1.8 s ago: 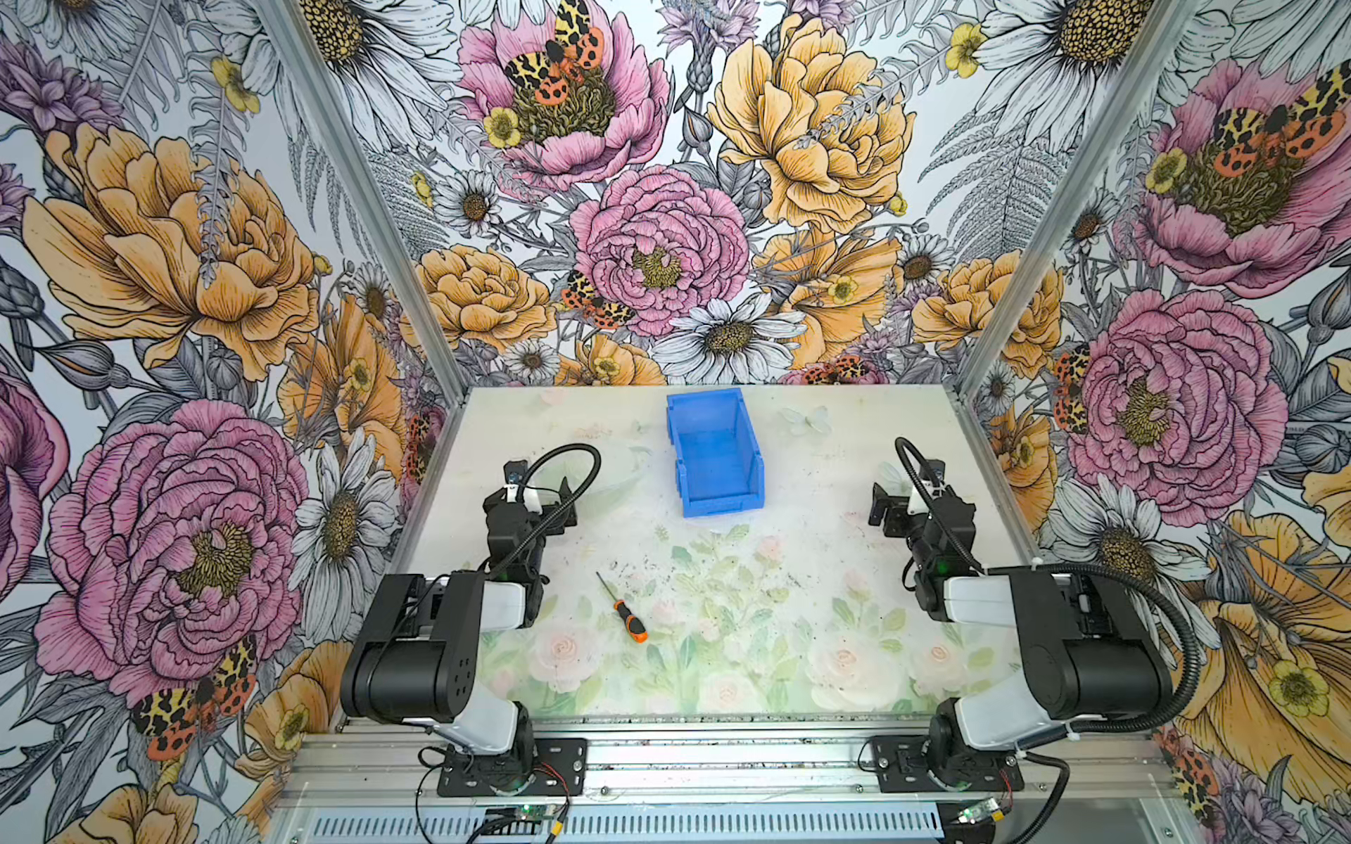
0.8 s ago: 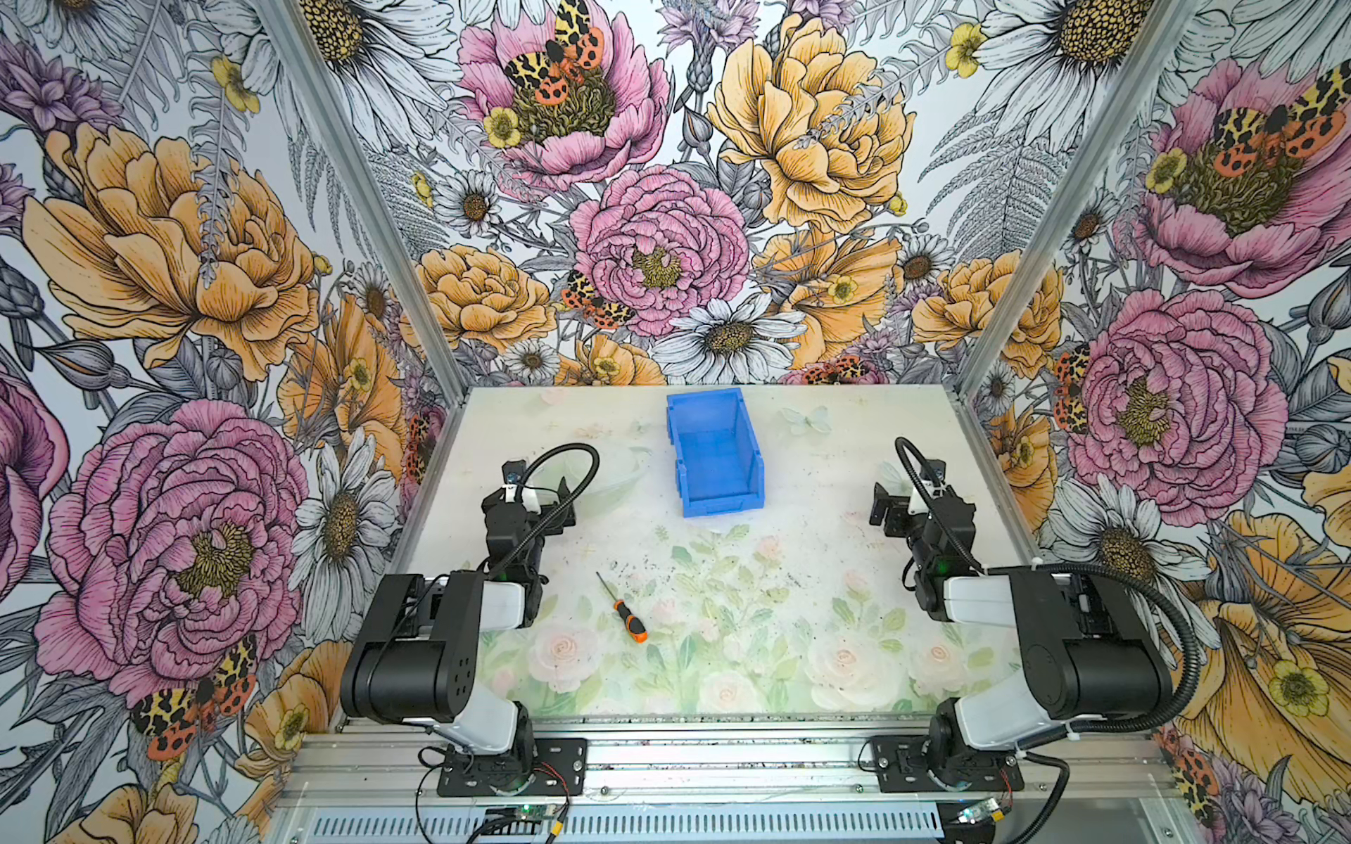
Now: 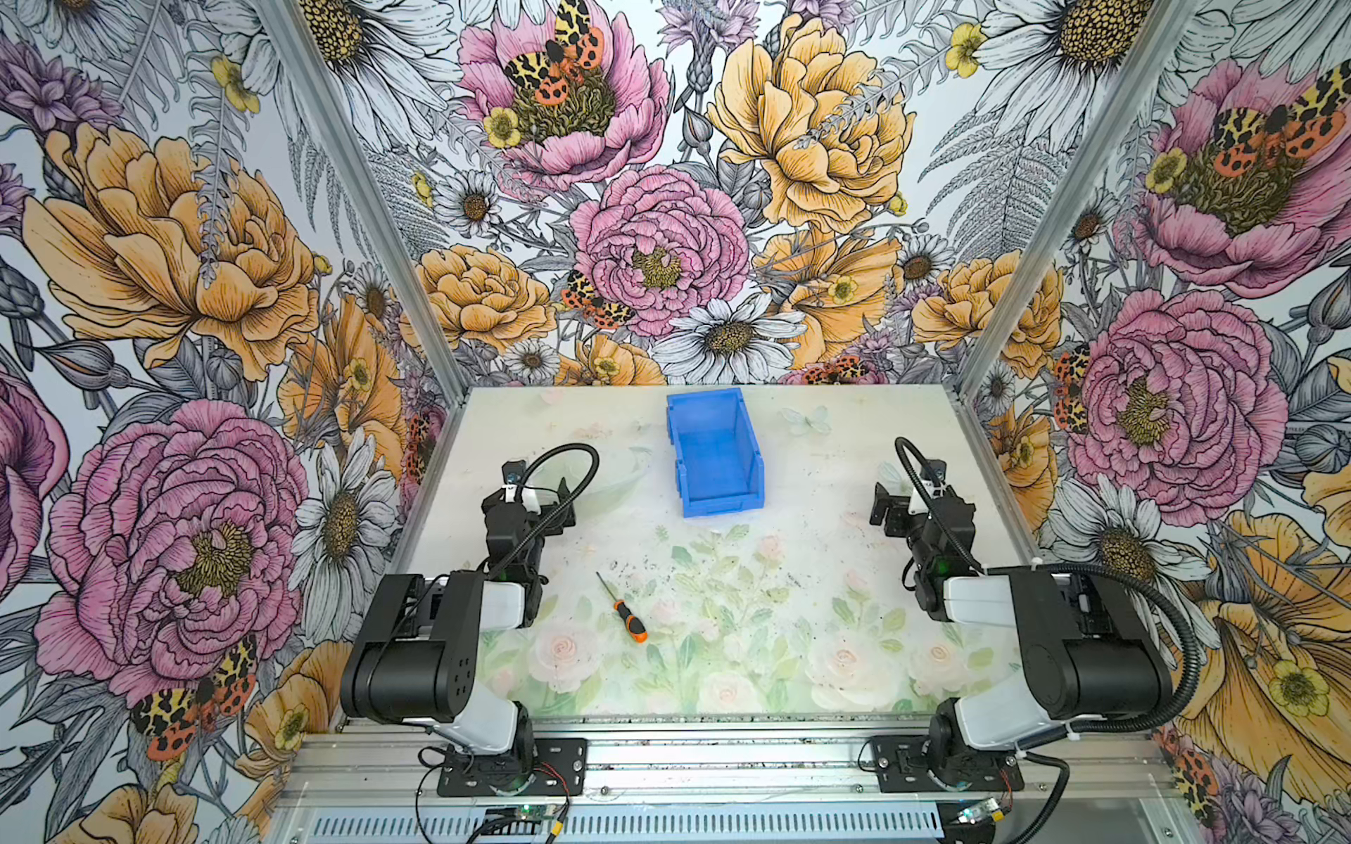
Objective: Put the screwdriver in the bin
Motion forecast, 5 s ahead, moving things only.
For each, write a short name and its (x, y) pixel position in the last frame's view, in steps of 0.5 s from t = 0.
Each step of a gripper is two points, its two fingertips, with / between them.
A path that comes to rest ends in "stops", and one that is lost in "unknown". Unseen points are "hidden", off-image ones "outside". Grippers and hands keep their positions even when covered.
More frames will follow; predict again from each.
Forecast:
robot's left gripper: (512, 485)/(564, 481) (493, 484)/(546, 474) (492, 512)/(545, 497) (509, 507)/(558, 489) (530, 528)/(577, 510) (518, 527)/(567, 508) (511, 531)/(560, 510) (508, 544)/(555, 520) stops
robot's right gripper: (878, 486)/(932, 490) (890, 474)/(947, 482) (890, 479)/(946, 497) (846, 503)/(900, 520) (744, 524)/(798, 514) (665, 554)/(713, 526) (627, 590)/(668, 554) (618, 613)/(653, 576) (618, 620)/(642, 592) (623, 626)/(637, 609) (628, 618)/(637, 608)

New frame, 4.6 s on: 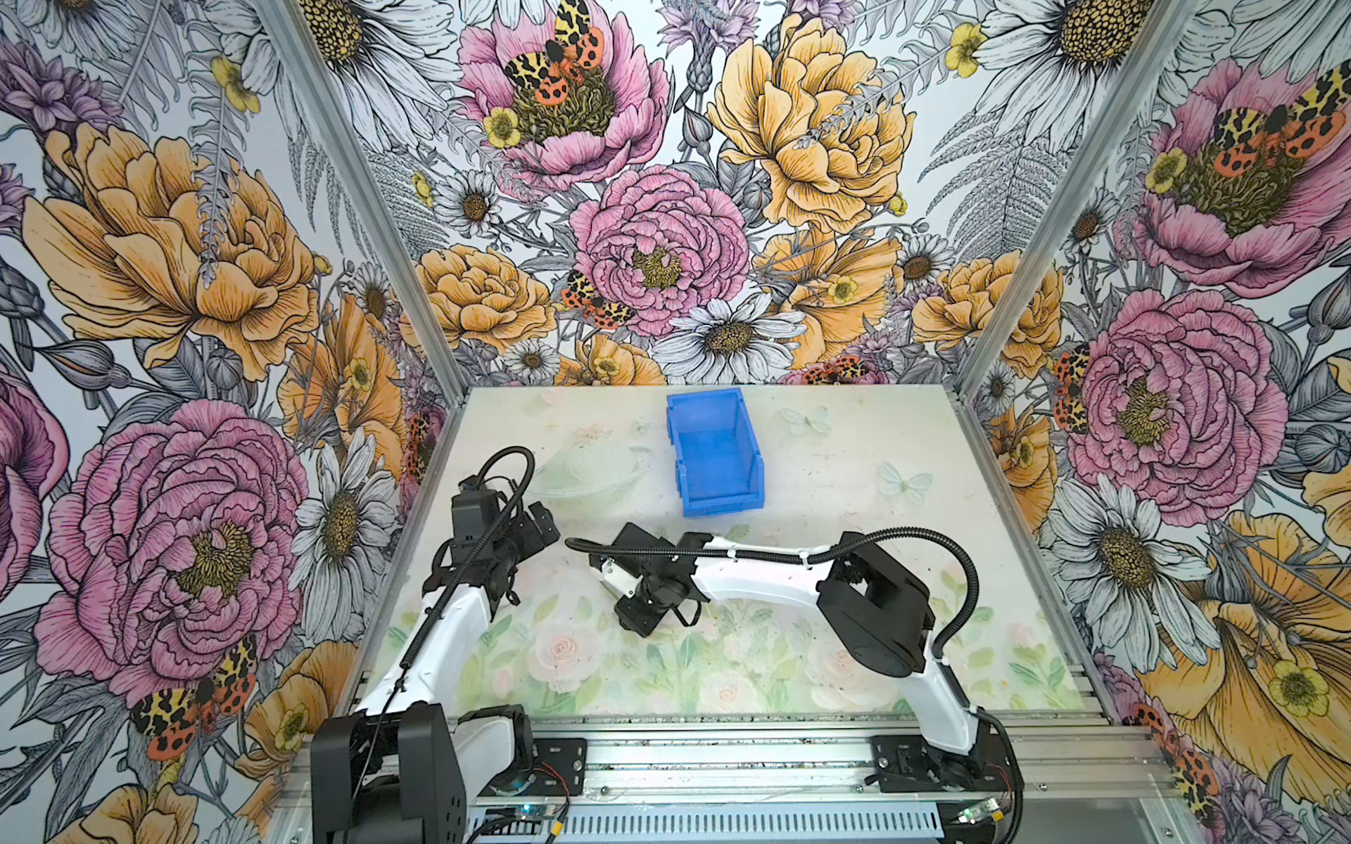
screwdriver with orange and black handle: (623, 610) (621, 608) (648, 580) (658, 594) (661, 599) (661, 599) (661, 599) hidden (695, 492) hidden hidden
robot's left gripper: (502, 541)/(549, 515) (504, 540)/(550, 514) (505, 538)/(551, 513) (502, 532)/(548, 507) (505, 533)/(552, 509) (510, 534)/(557, 510) (509, 534)/(556, 511) (509, 534)/(556, 511) (509, 533)/(556, 510) (525, 519)/(573, 501) (553, 502)/(600, 494)
robot's right gripper: (624, 625)/(636, 610) (629, 617)/(637, 607) (647, 585)/(656, 577) (659, 541)/(660, 540) (664, 584)/(693, 568) (648, 617)/(686, 596) (655, 617)/(681, 600) (673, 613)/(684, 605) (682, 564)/(694, 557) (707, 461)/(720, 459) (703, 458)/(714, 456)

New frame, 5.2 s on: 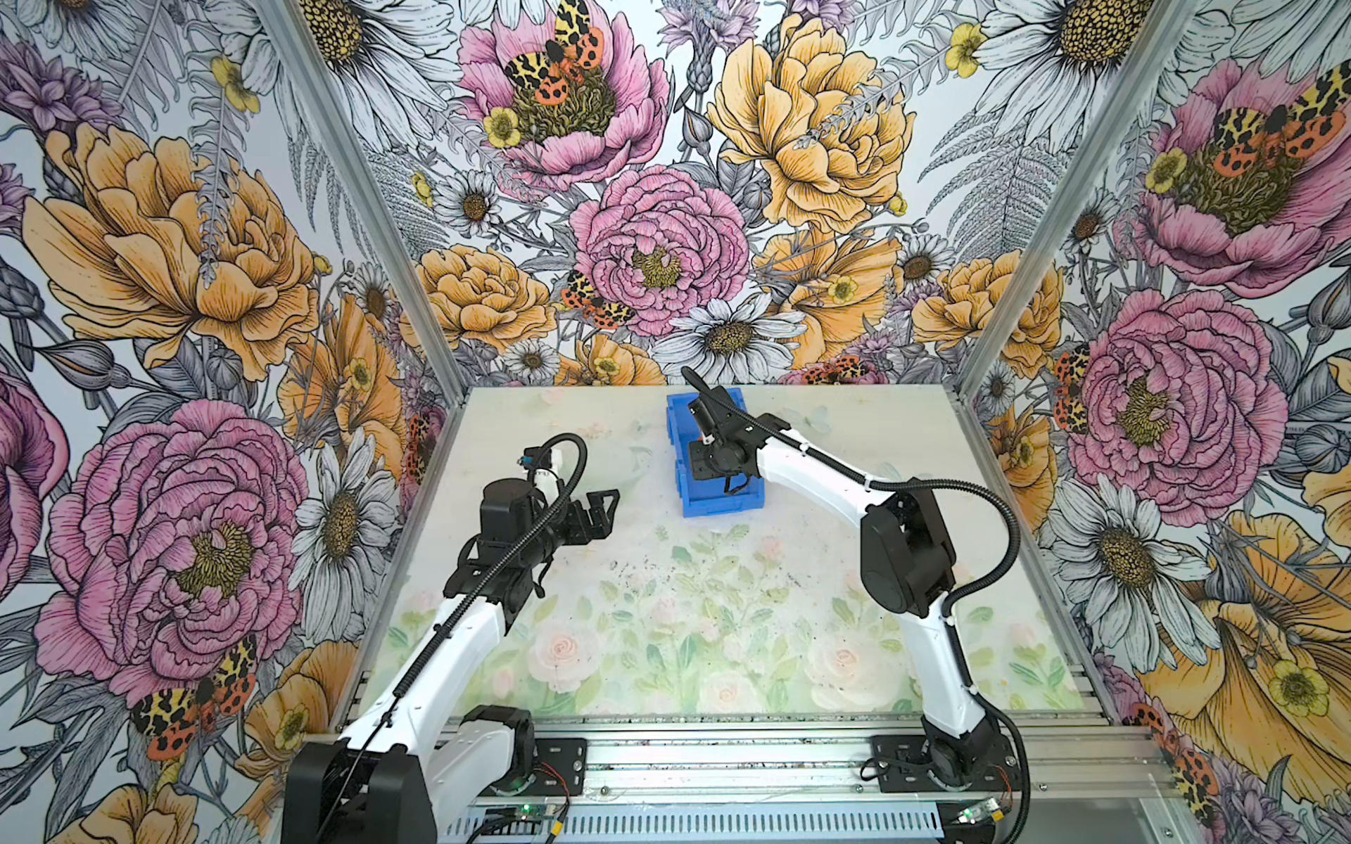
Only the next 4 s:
robot's left gripper: (572, 497)/(617, 494) (570, 491)/(616, 491) (562, 491)/(609, 488) (519, 507)/(574, 497) (504, 524)/(561, 513) (495, 522)/(552, 514) (504, 513)/(559, 509) (511, 496)/(564, 494) (512, 491)/(563, 486)
robot's right gripper: (702, 462)/(713, 460) (703, 472)/(714, 470) (685, 461)/(729, 455) (754, 464)/(812, 458) (858, 500)/(919, 513) (892, 513)/(952, 525) (882, 499)/(937, 506) (870, 488)/(923, 490) (876, 490)/(929, 493)

